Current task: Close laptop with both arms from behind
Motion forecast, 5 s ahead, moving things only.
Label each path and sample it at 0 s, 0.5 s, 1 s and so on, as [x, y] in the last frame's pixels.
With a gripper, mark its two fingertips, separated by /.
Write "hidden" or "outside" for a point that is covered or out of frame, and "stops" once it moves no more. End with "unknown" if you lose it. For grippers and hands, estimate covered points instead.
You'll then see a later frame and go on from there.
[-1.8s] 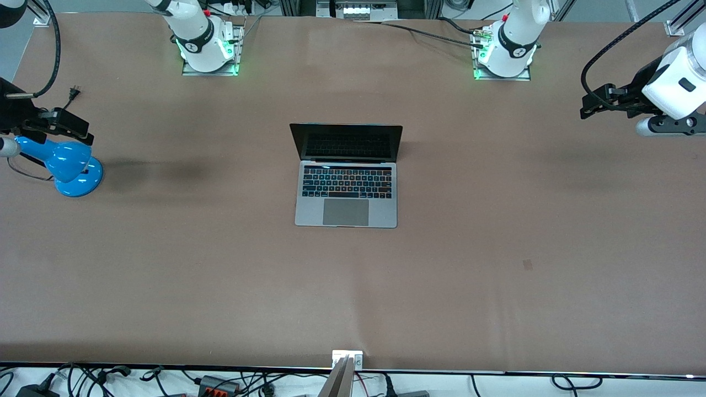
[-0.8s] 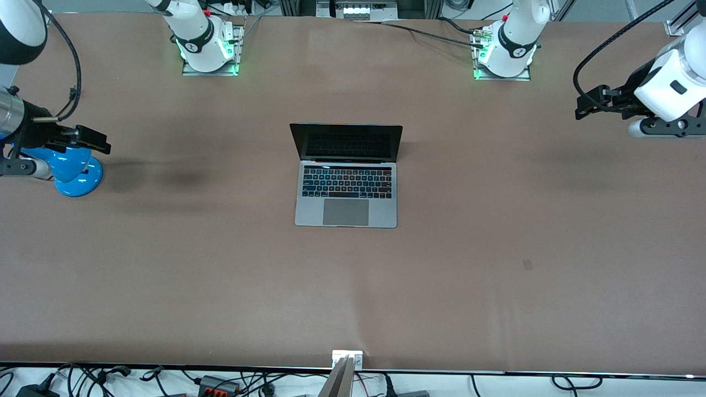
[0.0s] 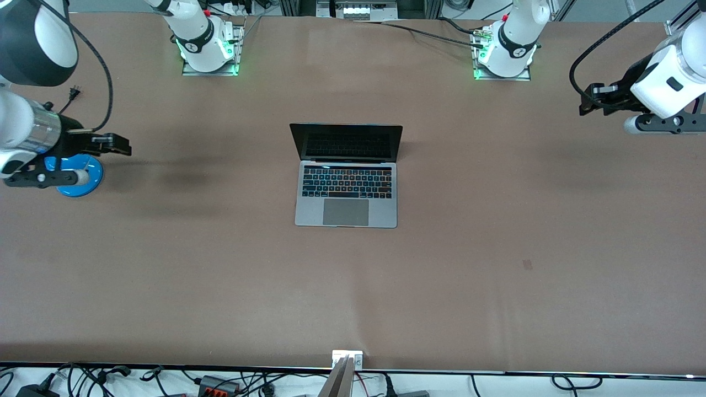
robot's left gripper: [580, 112]/[605, 112] [584, 105]/[584, 105] [564, 104]/[565, 104] [517, 106]/[517, 106] [487, 99]/[487, 99] [444, 105]/[445, 105] [431, 107]/[432, 107] [417, 108]/[417, 108] [408, 117]/[409, 117] [396, 121]/[396, 121] [392, 128]/[392, 128]
robot's right gripper: [98, 153]/[128, 152] [123, 143]/[124, 143] [135, 138]/[136, 138] [146, 135]/[146, 135] [180, 125]/[180, 125] [243, 100]/[244, 100] [270, 102]/[271, 102] [289, 102]/[289, 102] [297, 104]/[297, 104] [298, 120]/[298, 120] [302, 127]/[302, 127]

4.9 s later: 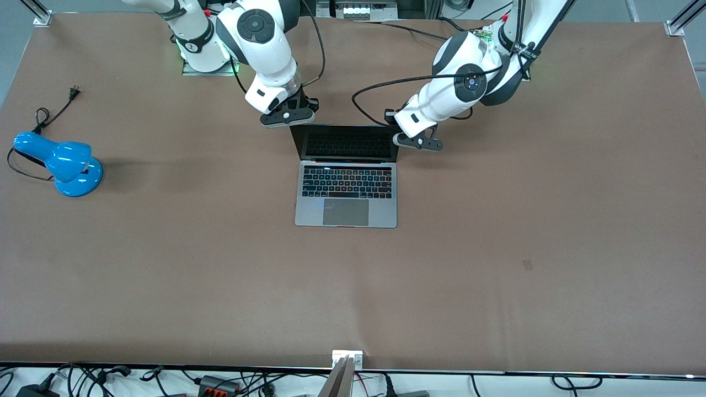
silver laptop: [346, 175] [346, 179] [346, 183] [346, 190] stops
robot's left gripper: [392, 126]/[393, 126] [390, 132]/[390, 132] [389, 139]/[389, 139] [391, 150]/[391, 150] [390, 161]/[390, 161] [390, 170]/[390, 170] [388, 173]/[388, 173] [387, 178]/[388, 178] stops
robot's right gripper: [301, 125]/[302, 125] [300, 133]/[300, 133] [299, 142]/[299, 142] [297, 157]/[298, 157] [298, 174]/[299, 174] [300, 187]/[301, 187] [306, 198]/[306, 198] stops

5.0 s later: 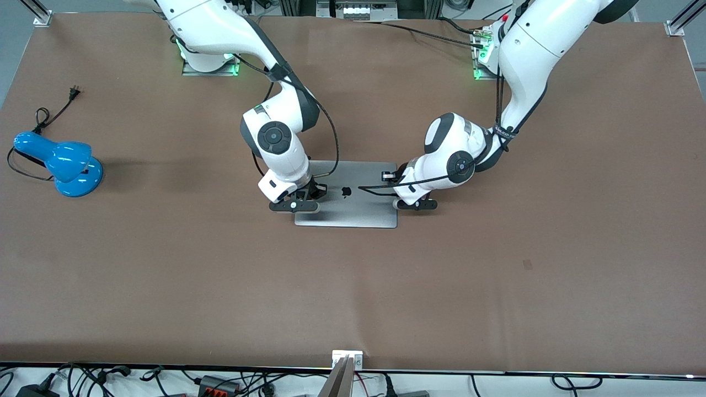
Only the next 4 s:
robot's left gripper: [387, 180]/[387, 180] [396, 180]/[396, 180] [433, 173]/[435, 173] [506, 150]/[509, 150] [542, 130]/[556, 128] [536, 124]/[565, 115] [537, 127]/[580, 115] [573, 139]/[615, 136] [570, 137]/[614, 137]
robot's right gripper: [309, 202]/[309, 202] [289, 193]/[289, 193] [224, 162]/[245, 163] [143, 130]/[184, 134] [67, 123]/[111, 119] [43, 119]/[89, 117] [49, 136]/[92, 138] [51, 132]/[94, 133] [51, 124]/[95, 125]

